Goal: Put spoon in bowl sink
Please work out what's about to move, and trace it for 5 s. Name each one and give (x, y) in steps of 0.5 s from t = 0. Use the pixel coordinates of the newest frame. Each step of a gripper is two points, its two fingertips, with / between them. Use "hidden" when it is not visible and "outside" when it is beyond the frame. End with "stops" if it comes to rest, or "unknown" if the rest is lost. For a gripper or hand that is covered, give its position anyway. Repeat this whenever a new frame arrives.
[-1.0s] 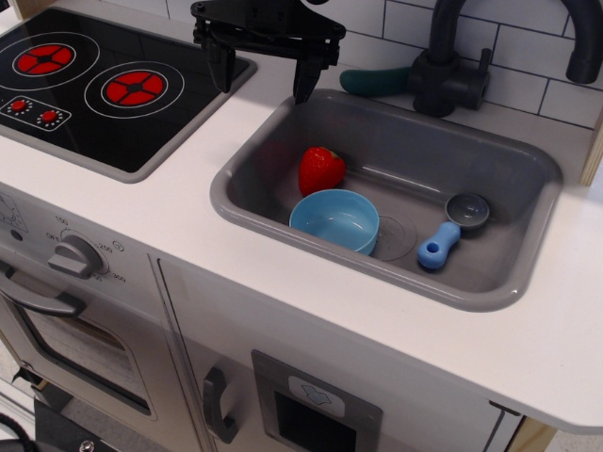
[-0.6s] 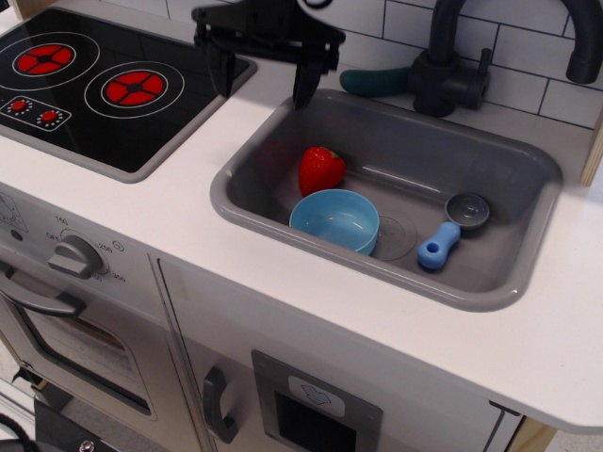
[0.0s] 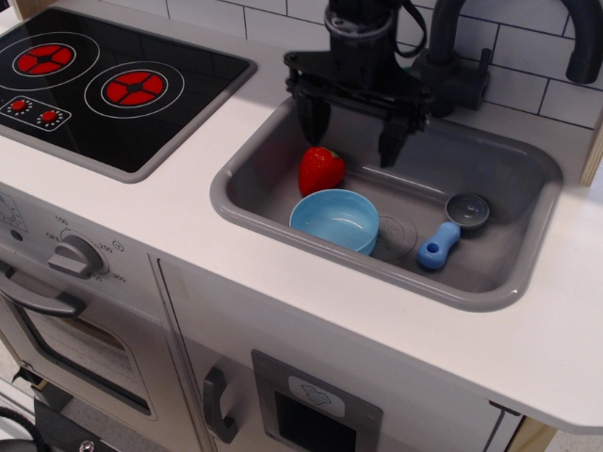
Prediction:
gray spoon with blue handle: (453, 230) (453, 230) (453, 230) (453, 230) (453, 230) (453, 229) (457, 216) (422, 183) (360, 168) (343, 179) (336, 191)
black robot gripper: (315, 145)/(386, 167) (357, 179)/(426, 206) (382, 202)/(449, 230) (403, 224)/(468, 249) (411, 244)/(473, 270) (426, 248)/(462, 262) (431, 234)/(466, 248) (400, 208)/(438, 211) (348, 198)/(384, 186) (339, 209)/(371, 194) (334, 222)/(364, 206)

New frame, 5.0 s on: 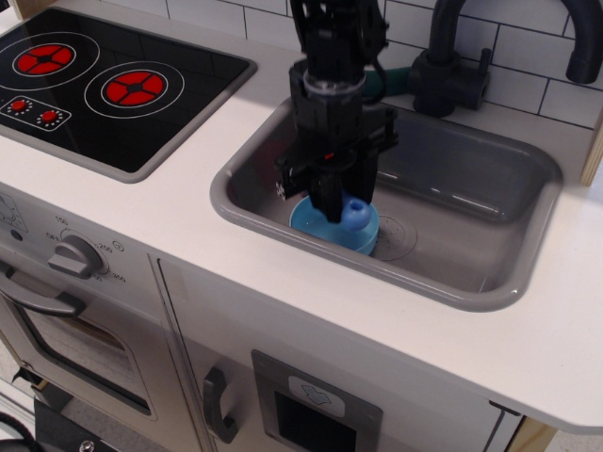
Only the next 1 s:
gray spoon with blue handle: (336, 191) (335, 211) (332, 228)
black robot gripper: (334, 222)/(364, 206) (331, 238)/(372, 218) (323, 247)/(383, 223)

